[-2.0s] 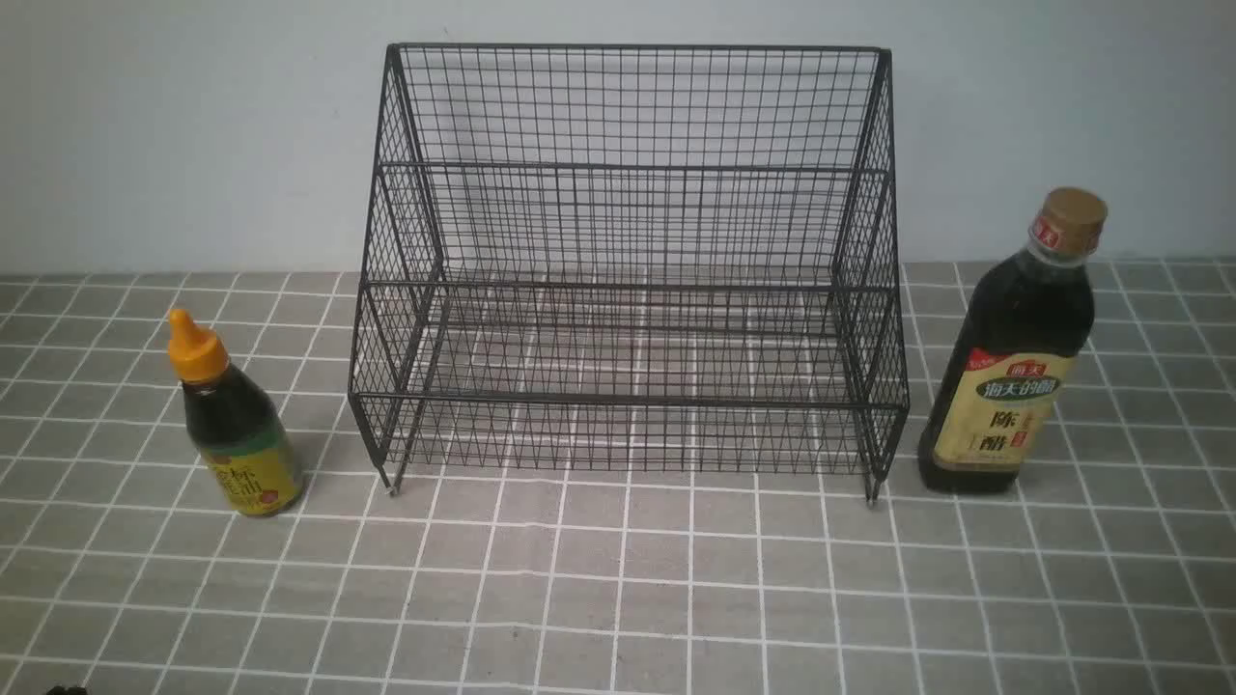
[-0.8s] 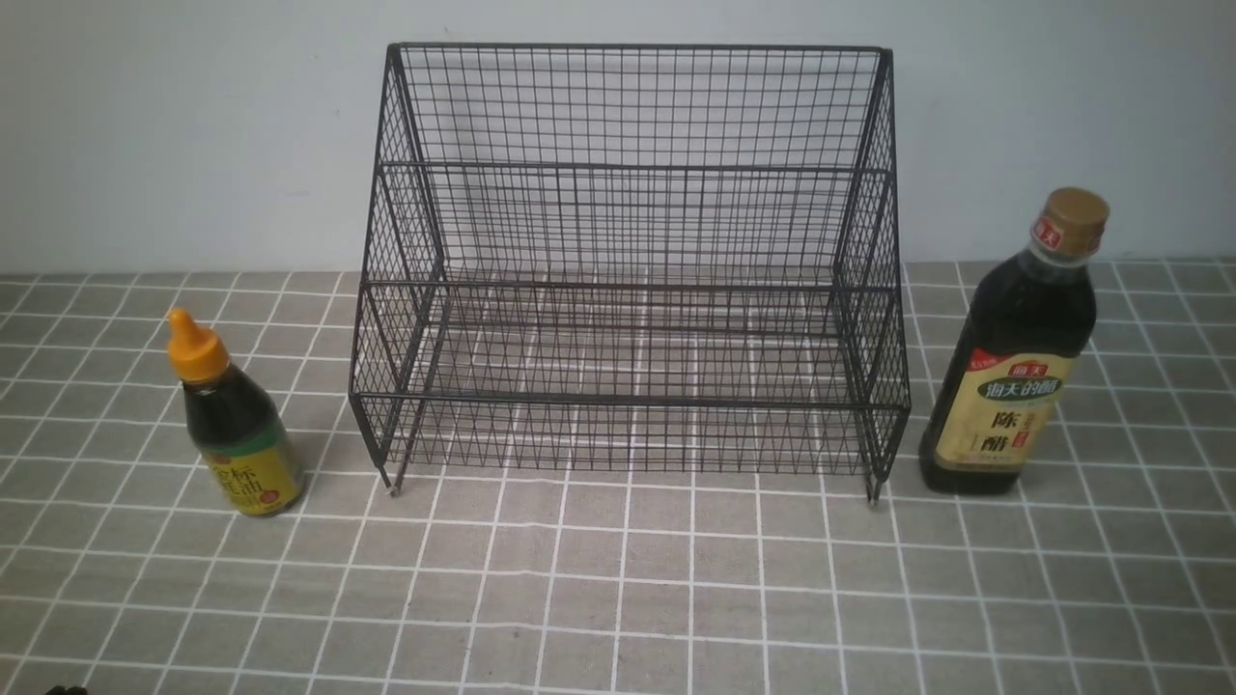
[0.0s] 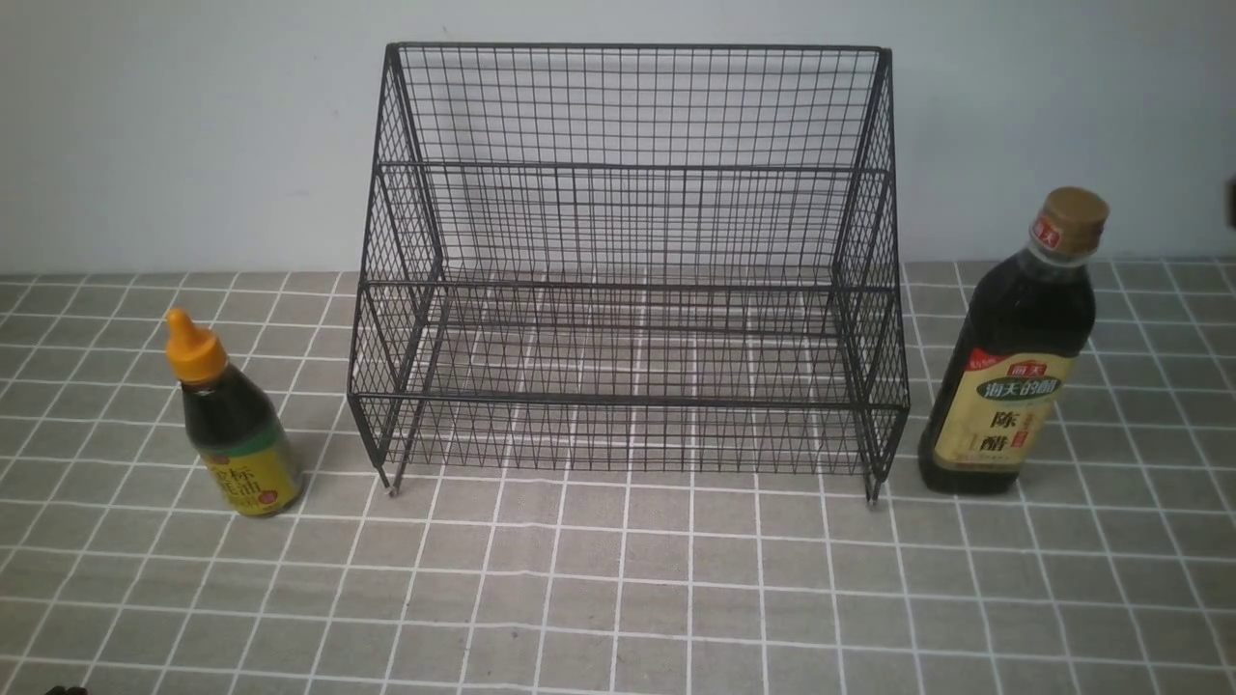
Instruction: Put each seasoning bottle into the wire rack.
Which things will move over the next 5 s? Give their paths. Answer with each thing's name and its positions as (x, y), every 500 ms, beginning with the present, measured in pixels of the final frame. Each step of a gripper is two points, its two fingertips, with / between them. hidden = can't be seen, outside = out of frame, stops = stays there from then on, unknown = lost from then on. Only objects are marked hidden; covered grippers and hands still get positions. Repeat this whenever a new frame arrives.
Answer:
tall dark vinegar bottle with brown cap: (1010, 353) (1010, 353) (1016, 353) (1087, 244) (971, 174) (834, 205) (833, 274) (825, 302) (814, 301) (801, 301) (803, 301)
robot's right gripper: (1222, 211)/outside (1014, 224)/(1109, 213) (1006, 251)/(1058, 246) (1082, 121)/(1143, 113) outside (823, 48)/(874, 46) (808, 166)/(855, 163) (807, 162)/(877, 157) (901, 20)/(983, 15) outside outside

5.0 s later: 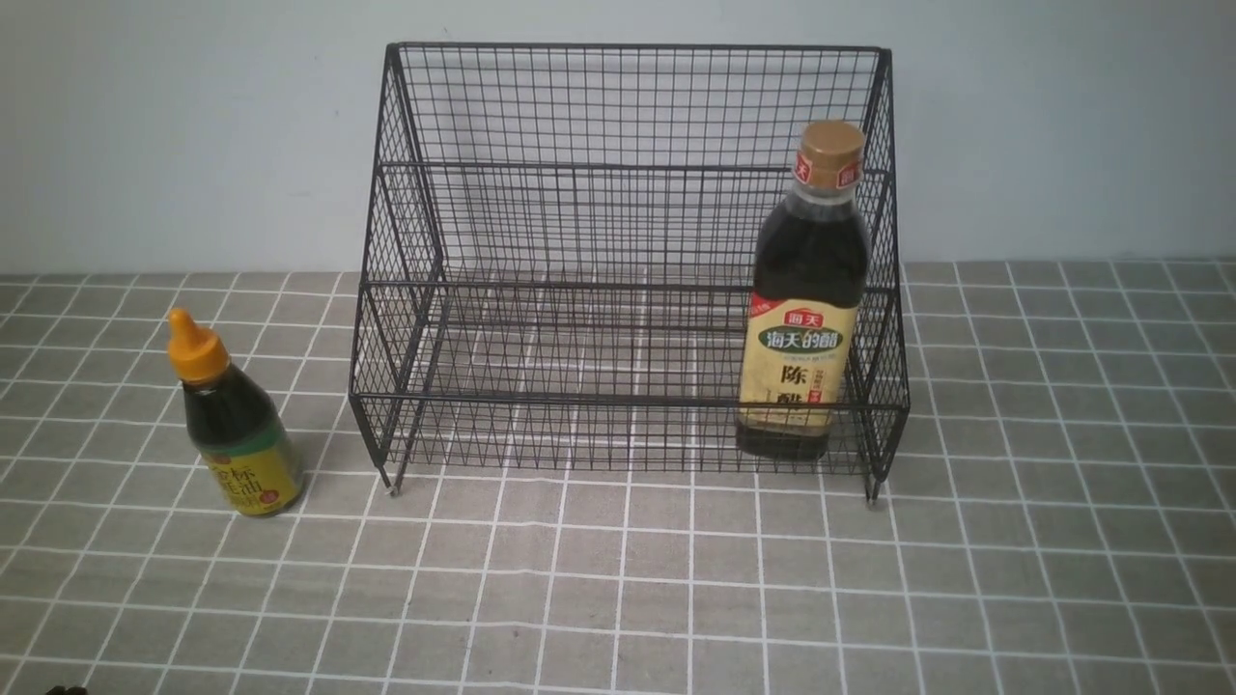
small sauce bottle with orange nozzle cap: (234, 425) (234, 425) (234, 425) (234, 425) (234, 425) (234, 425) (234, 425) (234, 425) (233, 401) (229, 283) (362, 261)
robot's left gripper: outside outside outside outside outside (48, 649)/(48, 649) outside (51, 263)/(150, 256) (179, 317)/(224, 314) (102, 173)/(152, 171) (378, 80)/(423, 86)

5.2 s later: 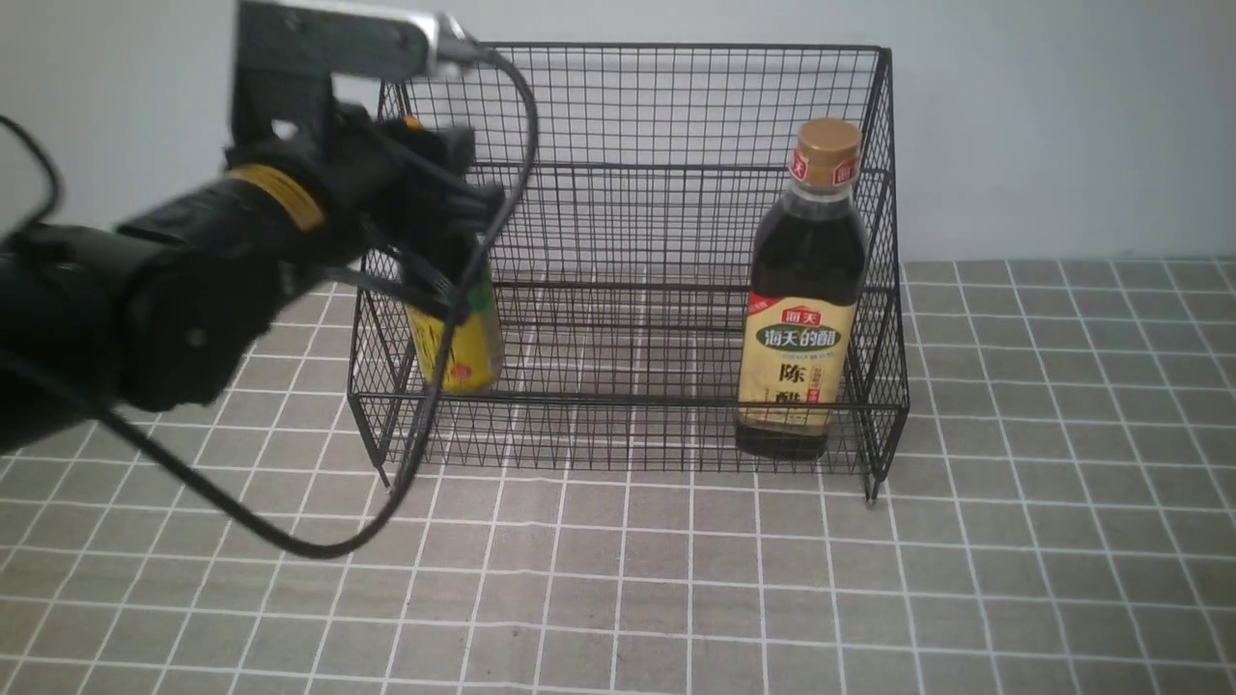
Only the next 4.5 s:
small sauce bottle with orange nozzle cap: (442, 272) (456, 317) (467, 353) stops
robot's left gripper: (430, 138)/(470, 144) (454, 233)/(491, 239) (390, 220)/(467, 236) (179, 253)/(179, 253) (16, 296)/(16, 296) outside outside stops

